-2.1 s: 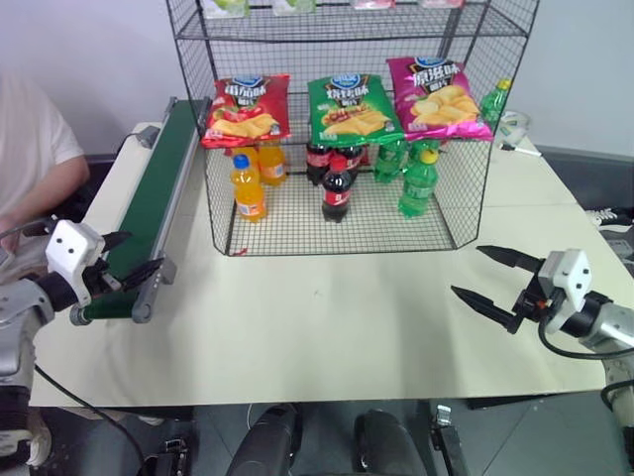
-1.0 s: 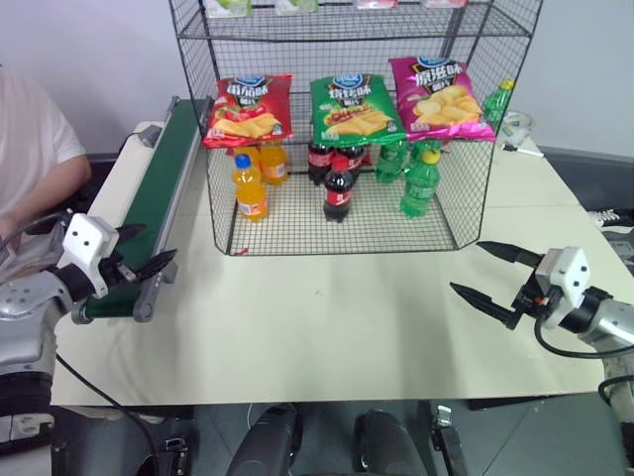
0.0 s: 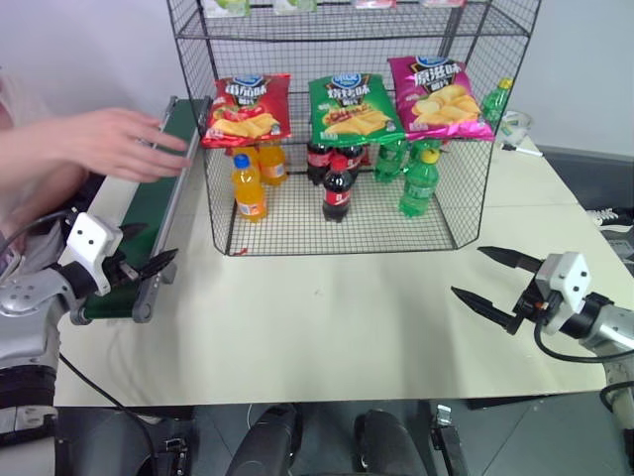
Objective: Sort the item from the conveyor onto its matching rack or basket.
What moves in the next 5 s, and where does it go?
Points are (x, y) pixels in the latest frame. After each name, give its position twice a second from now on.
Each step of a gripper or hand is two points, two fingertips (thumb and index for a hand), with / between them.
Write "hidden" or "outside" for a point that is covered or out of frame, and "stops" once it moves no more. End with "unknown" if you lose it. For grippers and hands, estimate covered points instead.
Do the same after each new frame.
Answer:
red chip bag: (248, 110) (227, 100) (127, 97) (158, 92) (165, 112) (172, 132) (161, 148) (157, 165) (149, 186) (138, 210) (127, 236)
left gripper: (148, 225)/(178, 249) (153, 228)/(183, 252) (154, 225)/(184, 251) (154, 229)/(184, 254) (154, 232)/(184, 256) (151, 235)/(182, 259) (110, 235)/(147, 269) (59, 289)/(91, 321) (55, 304)/(85, 332) (65, 303)/(94, 330) (74, 303)/(102, 330)
right gripper: (477, 248)/(451, 288) (477, 247)/(451, 287) (477, 245)/(451, 285) (476, 243)/(449, 283) (475, 242)/(448, 282) (470, 242)/(445, 282) (415, 251)/(400, 297) (372, 284)/(373, 337) (368, 269)/(366, 320) stops
human hand on the left: (161, 122)/(188, 146) (207, 100)/(215, 116) (97, 62)/(103, 77) outside outside outside outside outside outside outside outside

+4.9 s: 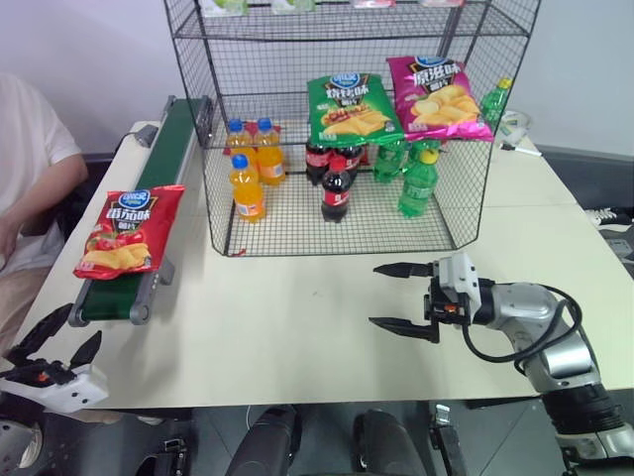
red chip bag: (129, 232) (118, 262) (109, 293) (114, 287) (123, 239) (187, 160) (253, 94) (243, 103) (249, 106) (252, 110) (253, 110)
left gripper: (73, 303)/(101, 330) (80, 301)/(107, 330) (87, 300)/(113, 332) (106, 300)/(109, 308) (113, 233)/(116, 241) (173, 155)/(176, 163) (241, 85)/(244, 93) (238, 99)/(241, 107) (228, 103)/(246, 122) (226, 100)/(245, 137) (207, 183)/(230, 215)
right gripper: (372, 270)/(369, 318) (374, 269)/(369, 316) (374, 270)/(369, 317) (376, 265)/(369, 313) (402, 215)/(374, 257) (410, 194)/(370, 229) (411, 185)/(365, 215) (411, 186)/(366, 218) (410, 187)/(365, 219) (405, 190)/(360, 222) (413, 201)/(374, 237)

